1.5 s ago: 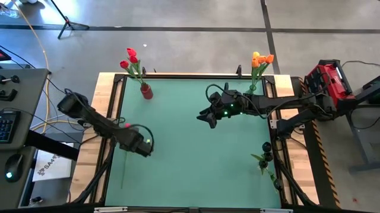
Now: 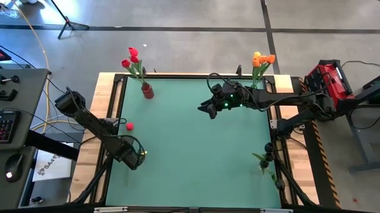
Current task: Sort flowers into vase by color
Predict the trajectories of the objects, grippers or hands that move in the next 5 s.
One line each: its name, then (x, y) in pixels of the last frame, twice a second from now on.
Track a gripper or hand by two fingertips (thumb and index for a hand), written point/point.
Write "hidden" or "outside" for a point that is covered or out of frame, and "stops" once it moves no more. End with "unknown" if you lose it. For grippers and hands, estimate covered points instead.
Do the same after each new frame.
red tulip with green stem: (126, 151) (147, 138) (167, 125) (172, 122) (177, 118) (181, 115) (180, 112) (172, 99) (164, 86) (155, 73) (151, 70)
robot's left gripper: (129, 155)/(130, 155) (135, 154)/(135, 154) (165, 136)/(165, 136) (176, 127)/(176, 127) (177, 126)/(177, 126) (178, 126)/(178, 126) (177, 125)/(177, 125) (159, 117)/(163, 120) (147, 113)/(149, 116) (145, 124)/(147, 126) (145, 124)/(147, 126)
robot's right gripper: (198, 108)/(201, 105) (198, 108)/(201, 105) (188, 117)/(189, 114) (184, 109)/(185, 106) (184, 104)/(184, 103) (183, 105)/(184, 103) (184, 103)/(184, 103) (182, 96)/(182, 96) (162, 77)/(162, 77) (152, 61)/(152, 61) (152, 56)/(152, 56)

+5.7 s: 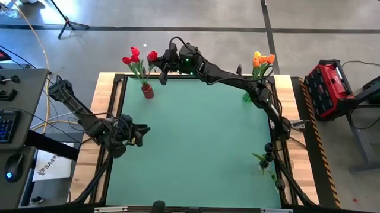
hand on the right: outside outside (358, 125)/(353, 130) (313, 79)/(308, 86) (285, 39)/(281, 42) outside outside outside outside outside outside
robot's left gripper: (148, 126)/(150, 128) (148, 127)/(151, 129) (148, 125)/(151, 127) (148, 119)/(151, 121) (148, 116)/(151, 118) (156, 111)/(158, 113) (166, 101)/(166, 102) (167, 92)/(167, 92) (160, 85)/(160, 85) (161, 88)/(161, 88) (163, 87)/(163, 87)
robot's right gripper: (151, 60)/(151, 60) (148, 69)/(148, 69) (149, 66)/(150, 62) (149, 70)/(151, 63) (153, 58)/(156, 51) (177, 48)/(179, 44) (184, 56)/(185, 56) (176, 63)/(176, 63) (188, 62)/(188, 62) (219, 69)/(219, 69) (234, 63)/(234, 63)

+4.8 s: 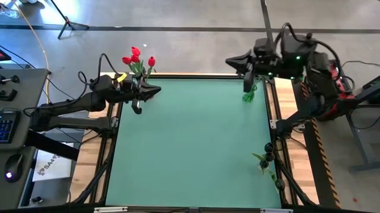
robot's left gripper: (161, 88)/(161, 88) (171, 89)/(171, 89) (173, 92)/(173, 92) (165, 99)/(165, 99) (161, 113)/(161, 113) (157, 109)/(157, 109) (152, 113)/(152, 113) (149, 114)/(149, 114) (150, 117)/(150, 117) stops
robot's right gripper: (225, 62)/(225, 62) (251, 61)/(251, 61) (234, 86)/(234, 86) (245, 97)/(245, 97) (243, 103)/(243, 103) (245, 106)/(245, 106) (244, 108)/(244, 108) (243, 111)/(243, 111) (243, 114)/(243, 114) (240, 119)/(240, 119) (240, 120)/(240, 120)

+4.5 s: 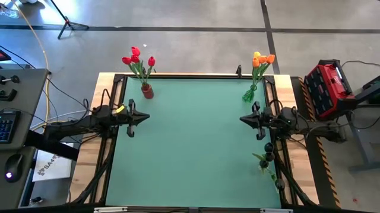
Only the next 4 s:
hand on the left: outside outside outside outside outside outside (0, 178)/(9, 170) (1, 171)/(12, 161) (1, 167)/(12, 156)

